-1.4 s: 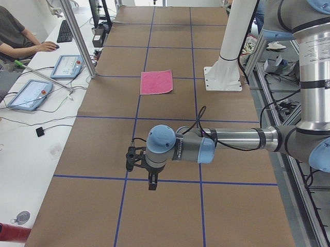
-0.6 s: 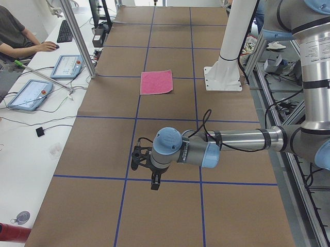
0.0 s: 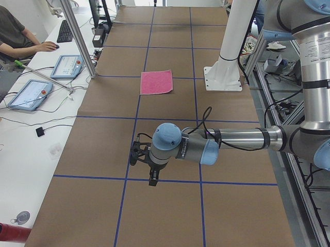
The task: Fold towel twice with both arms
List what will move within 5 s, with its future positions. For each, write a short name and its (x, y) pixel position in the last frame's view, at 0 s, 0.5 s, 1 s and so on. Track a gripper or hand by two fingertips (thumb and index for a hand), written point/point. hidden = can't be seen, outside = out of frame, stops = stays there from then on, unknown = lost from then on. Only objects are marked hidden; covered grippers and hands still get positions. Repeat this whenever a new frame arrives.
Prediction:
robot's left gripper: (152, 181)/(155, 162) (152, 170)/(155, 151) (148, 147)/(150, 129) (152, 115)/(150, 100) (161, 93)/(157, 81) (169, 86)/(162, 76) (172, 86)/(165, 77) (172, 88)/(165, 79) stops
robot's right gripper: (155, 7)/(156, 3) (157, 10)/(156, 7) (157, 16)/(157, 14) (154, 27)/(156, 25) (156, 41)/(160, 39) (162, 55)/(168, 53) (166, 64)/(172, 62) (164, 69)/(171, 67) (166, 71)/(172, 70) stops

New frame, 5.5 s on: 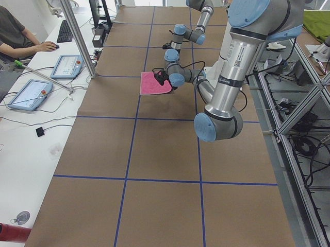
hand on the left: (52, 45)/(57, 48) (52, 45)/(57, 48) (52, 45)/(57, 48) (52, 45)/(57, 48) (52, 45)/(57, 48) (52, 45)/(57, 48) (45, 39)/(49, 41) (24, 20)/(29, 21) (10, 7)/(15, 8) outside outside
hand on the right: (52, 46)/(58, 45) (52, 46)/(58, 45) (52, 46)/(58, 45) (52, 46)/(58, 45) (52, 46)/(58, 45) (51, 46)/(57, 45) (45, 40)/(50, 39) (27, 20)/(31, 23) (15, 8)/(18, 12) outside outside
robot's left gripper: (172, 90)/(165, 81) (172, 89)/(165, 81) (176, 91)/(169, 83) (175, 91)/(169, 85) (174, 92)/(170, 87) (173, 92)/(169, 88) (173, 92)/(170, 88) (172, 91)/(170, 89) (171, 89)/(171, 89) (173, 87)/(173, 87) (174, 84)/(174, 84)
robot's right gripper: (169, 71)/(172, 71) (170, 70)/(170, 70) (170, 69)/(170, 69) (170, 69)/(170, 69) (170, 69)/(170, 69) (170, 68)/(170, 68) (170, 68)/(170, 68) (170, 68)/(170, 68) (170, 68)/(170, 68) (171, 65)/(171, 65) (174, 64)/(174, 64)

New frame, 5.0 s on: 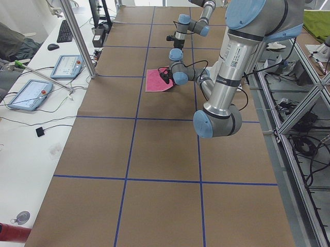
robot's left gripper: (174, 85)/(174, 85) (175, 83)/(175, 83) (176, 83)/(176, 83) (177, 82)/(177, 82) (173, 81)/(173, 81) (165, 81)/(165, 81) (162, 82)/(162, 82) (158, 83)/(158, 83) (156, 83)/(156, 83) (154, 84)/(154, 84) (151, 84)/(149, 82)
robot's right gripper: (174, 64)/(174, 64) (176, 64)/(176, 64) (179, 61)/(179, 61) (181, 62)/(181, 62) (175, 62)/(175, 62) (168, 62)/(168, 62) (164, 62)/(164, 62) (162, 62)/(162, 62) (161, 63)/(161, 63) (158, 63)/(158, 63) (152, 63)/(156, 63)

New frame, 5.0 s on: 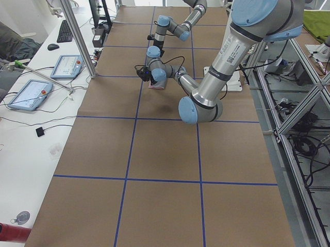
pink and grey towel: (158, 79) (158, 79) (158, 79) (158, 79) (158, 79) (158, 79) (158, 79) (155, 79) (152, 79) (149, 79) (143, 79)
robot's left gripper: (152, 85)/(150, 82) (151, 84)/(143, 75) (156, 82)/(148, 75) (159, 82)/(150, 74) (164, 87)/(156, 80) (167, 87)/(160, 81) (166, 87)/(161, 83) (161, 85)/(161, 85) (152, 85)/(151, 84) (140, 80)/(140, 80) (133, 81)/(133, 81)
robot's right gripper: (153, 63)/(156, 63) (149, 60)/(157, 60) (150, 60)/(158, 59) (155, 63)/(163, 62) (156, 63)/(165, 62) (156, 62)/(164, 61) (156, 62)/(164, 61) (155, 62)/(164, 61) stops

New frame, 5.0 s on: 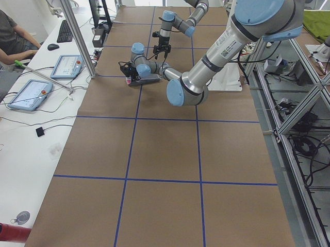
pink and grey towel: (143, 79) (142, 80) (141, 81) (141, 81) (141, 81) (141, 81) (142, 81) (142, 81) (144, 80) (150, 81) (159, 82)
robot's left gripper: (133, 81)/(133, 81) (130, 82)/(128, 79) (137, 82)/(130, 74) (152, 81)/(144, 74) (160, 80)/(153, 74) (162, 82)/(155, 77) (162, 83)/(155, 78) (159, 81)/(157, 80) (158, 77)/(158, 77) (168, 76)/(167, 75) (177, 78)/(177, 78)
robot's right gripper: (156, 59)/(164, 58) (156, 59)/(164, 58) (155, 58)/(163, 57) (155, 57)/(163, 56) (152, 54)/(161, 53) (151, 52)/(159, 51) stops

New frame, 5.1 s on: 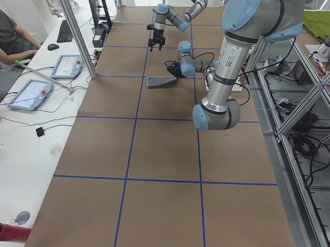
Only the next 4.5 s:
pink and grey towel: (161, 82) (161, 82) (160, 83) (155, 83) (151, 83) (148, 83) stops
robot's left gripper: (178, 78)/(178, 78) (175, 77)/(174, 77) (164, 76)/(164, 76) (152, 76)/(152, 75) (145, 78)/(144, 78) (140, 77)/(140, 76) (137, 78)/(135, 75) (133, 75)/(125, 66) (141, 76)/(133, 67) (145, 78)/(137, 69)
robot's right gripper: (151, 52)/(159, 51) (151, 52)/(159, 51) (151, 53)/(160, 51) (152, 53)/(160, 51) (152, 53)/(160, 51) (152, 53)/(161, 52) (153, 54)/(161, 53) (154, 56)/(162, 54) (152, 63)/(160, 61) (147, 71)/(155, 70)

